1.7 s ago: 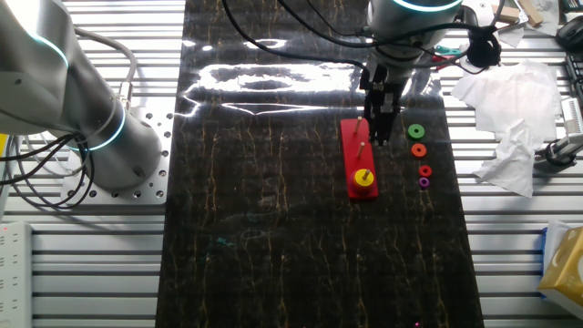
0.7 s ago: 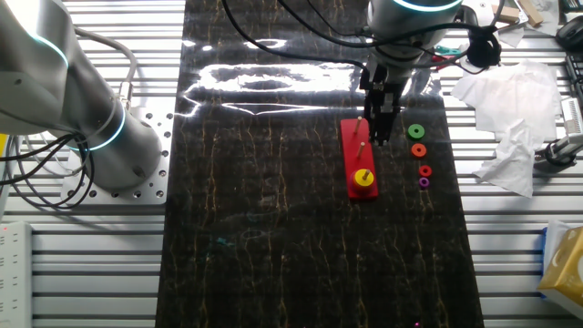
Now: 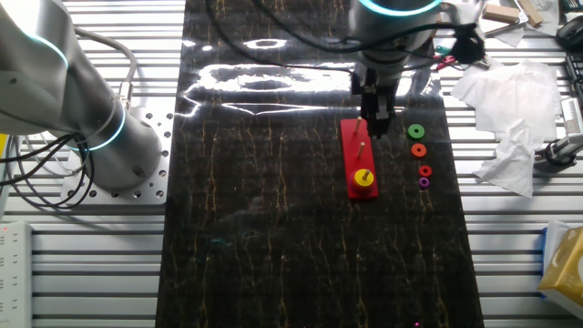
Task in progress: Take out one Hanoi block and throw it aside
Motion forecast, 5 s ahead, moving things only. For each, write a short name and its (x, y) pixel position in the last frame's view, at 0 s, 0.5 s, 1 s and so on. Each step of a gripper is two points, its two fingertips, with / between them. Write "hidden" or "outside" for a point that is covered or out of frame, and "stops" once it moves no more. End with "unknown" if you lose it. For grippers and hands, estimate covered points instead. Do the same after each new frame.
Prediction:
gripper: (367, 99)/(374, 134) (370, 111)/(373, 124) (372, 117)/(372, 117) (375, 116)/(375, 116) (376, 115)/(376, 115) (379, 114)/(379, 114) (380, 113)/(380, 113) (383, 112)/(383, 112) (384, 115)/(384, 115) stops

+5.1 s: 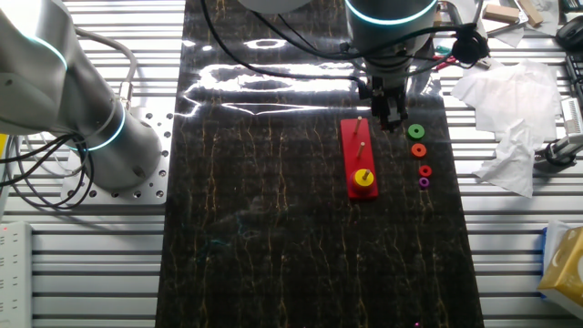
gripper: (383, 111)/(385, 121) (383, 112)/(388, 131) (385, 121)/(388, 131) (387, 124)/(390, 134) (390, 129)/(392, 139) (396, 136)/(400, 149) (394, 138)/(400, 157) (392, 143)/(398, 162) (392, 148)/(397, 166) (388, 152)/(393, 170) (384, 156)/(389, 175)

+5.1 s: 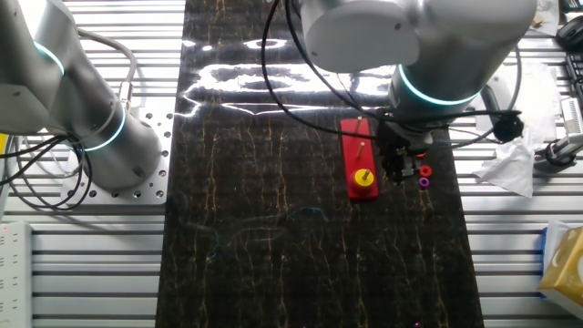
gripper: (383, 157)/(389, 175) (380, 162)/(386, 180) (374, 164)/(379, 182) (372, 166)/(377, 184) (371, 167)/(376, 185) (370, 164)/(377, 187) (370, 164)/(377, 187) (370, 164)/(377, 187) (370, 164)/(377, 187) (369, 157)/(376, 182) (372, 163)/(375, 178)

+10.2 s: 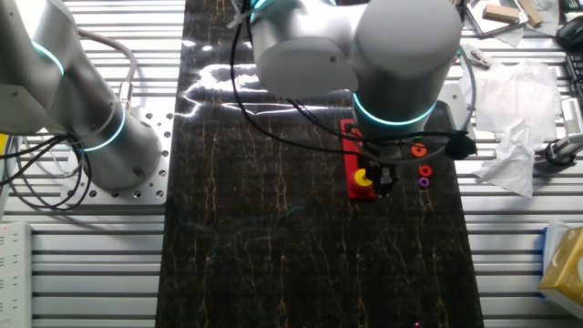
gripper: (372, 160)/(379, 187) (373, 160)/(379, 187) (369, 161)/(374, 188) (368, 163)/(373, 190) (366, 164)/(371, 189) (366, 168)/(370, 186) stops

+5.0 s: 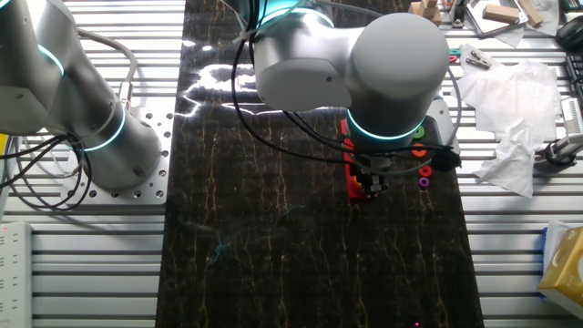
yellow Hanoi ring: (363, 178) (363, 178) (363, 178) (363, 178) (363, 177) (362, 177) (360, 177) (360, 177) (363, 173) (369, 166) (386, 155)
gripper: (364, 170)/(368, 188) (364, 171)/(367, 188) (363, 172)/(367, 187) (364, 172)/(367, 187) (363, 172)/(367, 187) (362, 172)/(366, 187) (360, 173)/(364, 187) (360, 169)/(364, 184) (364, 164)/(368, 179) (372, 157)/(376, 173) (387, 148)/(391, 163)

